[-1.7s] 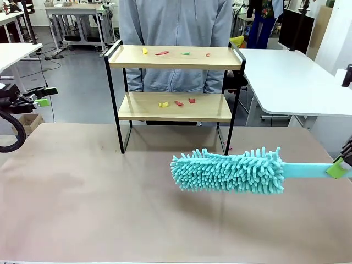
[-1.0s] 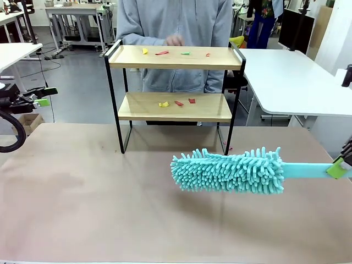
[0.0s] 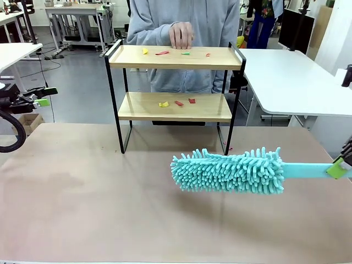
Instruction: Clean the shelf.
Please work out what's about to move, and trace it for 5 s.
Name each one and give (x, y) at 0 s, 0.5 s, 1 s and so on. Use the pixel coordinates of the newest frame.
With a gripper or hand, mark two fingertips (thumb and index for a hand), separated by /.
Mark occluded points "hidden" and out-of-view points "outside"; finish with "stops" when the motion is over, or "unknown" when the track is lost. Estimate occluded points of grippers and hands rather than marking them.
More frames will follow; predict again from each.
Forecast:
turquoise microfiber duster: (250, 171) (228, 144) (206, 117) (176, 76) (152, 23) (148, 17) (136, 18) (122, 20) (120, 34) (117, 37) (120, 42)
orange paper scrap: hidden hidden hidden (150, 118) (137, 205) (132, 205) stops
human hand: (193, 38)/(189, 48) (188, 41)/(186, 48) (182, 44)/(182, 47) outside outside outside outside outside outside outside outside
robot's right gripper: (330, 173)/(330, 175) (330, 173)/(330, 175) (302, 143)/(302, 145) (248, 90)/(244, 90) (183, 31)/(177, 29) (175, 28)/(170, 26) (160, 30)/(154, 28) (134, 26)/(128, 24) (115, 43)/(109, 42) (113, 45)/(107, 44) (113, 51)/(108, 50)

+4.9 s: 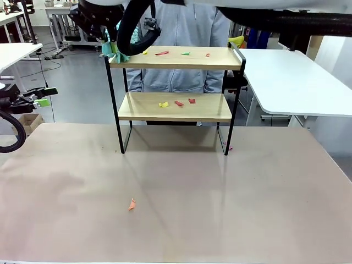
turquoise microfiber duster: (119, 41) (125, 43) (130, 44) (169, 46) (206, 48) (232, 46) (242, 39) (239, 23) (228, 21) (187, 26) (157, 76)
yellow paper scrap: (145, 51) (145, 51) (145, 52) hidden hidden (223, 142) stops
long pinkish-red paper scrap: (162, 53) (162, 53) (162, 53) (185, 53) (221, 56) (239, 111) (238, 136) stops
green paper scrap: (185, 53) (185, 53) (185, 53) (192, 53) (227, 55) hidden hidden hidden hidden hidden hidden
robot's right gripper: (114, 50)/(109, 49) (113, 52)/(108, 51) (129, 51)/(124, 50) (169, 54)/(164, 53) (210, 60)/(205, 59) (252, 58)/(247, 57) (254, 40)/(248, 38) (248, 28)/(242, 26) (247, 31)/(241, 28) (214, 26)/(208, 24) (223, 71)/(220, 71)

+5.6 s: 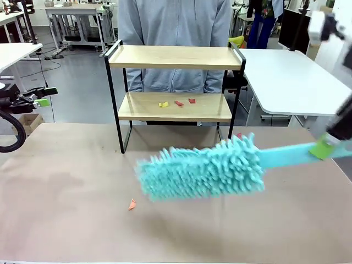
turquoise microfiber duster: (231, 166) (245, 197) (245, 196) (245, 195) (245, 195) (244, 194) (239, 186) (235, 178) (223, 164) (184, 122) (168, 104)
human hand: outside outside outside outside (168, 79)/(165, 88) (167, 87)/(164, 96) (167, 87)/(164, 96) (166, 87)/(164, 96) (166, 87)/(164, 96) outside outside
robot's right gripper: (319, 158)/(319, 160) (336, 184)/(337, 186) (336, 181)/(337, 183) (336, 181)/(337, 183) (336, 181)/(337, 183) (336, 181)/(337, 183) (336, 181)/(337, 183) (336, 181)/(337, 183) (295, 152)/(295, 153) (220, 131)/(216, 130) (196, 124)/(191, 123)

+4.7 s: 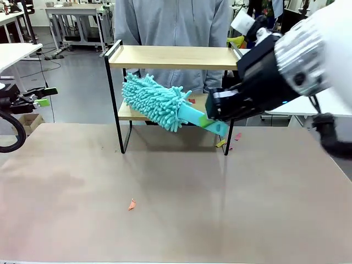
turquoise microfiber duster: (169, 106) (167, 103) (162, 97) (152, 95) (140, 94) hidden hidden hidden hidden (215, 100) (219, 100)
robot's right gripper: (206, 125)/(201, 124) (196, 123)/(192, 123) (192, 119)/(187, 118) (167, 114)/(162, 113) (145, 110)/(141, 109) (135, 113)/(131, 112) (134, 122)/(130, 120) (138, 121)/(134, 120) (171, 123)/(167, 122) (212, 126)/(208, 124) (235, 125)/(231, 123)

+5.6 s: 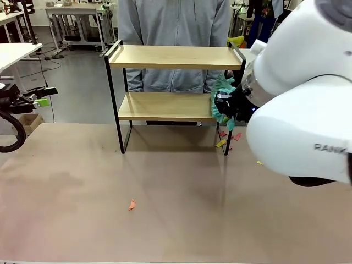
turquoise microfiber duster: (224, 100) (201, 98) (186, 121) (195, 152) (262, 188) (289, 204) (289, 205) (289, 205) (286, 183) (277, 152) (241, 122)
robot's left gripper: (50, 103)/(57, 91) (50, 103)/(57, 91) (50, 103)/(57, 91) (50, 103)/(57, 91) (50, 103)/(57, 91) (50, 103)/(57, 91) (50, 103)/(57, 91) (50, 103)/(57, 91) (50, 103)/(58, 91) (55, 105)/(65, 92) (63, 121)/(72, 107)
robot's right gripper: (231, 122)/(227, 121) (220, 116)/(216, 115) (214, 130)/(211, 129) (259, 158)/(257, 158) outside outside outside outside outside outside (311, 113)/(312, 115)

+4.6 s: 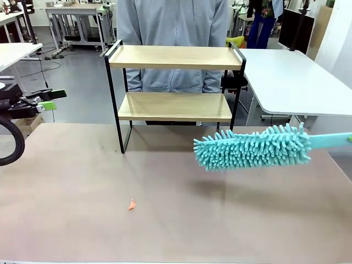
turquoise microfiber duster: (275, 146) (232, 116) (220, 113) (223, 113) stops
robot's left gripper: (57, 107)/(66, 94) (65, 123)/(75, 110) (73, 126)/(83, 113) (78, 126)/(87, 114) (116, 126)/(121, 112) (140, 124)/(142, 109) (159, 126)/(162, 111) (180, 128)/(182, 117) (184, 123)/(186, 116) (185, 123)/(186, 120) (185, 124)/(185, 122)
robot's right gripper: (347, 138)/(349, 139) (302, 108)/(304, 110) (290, 105)/(292, 107) (293, 105)/(294, 106) stops

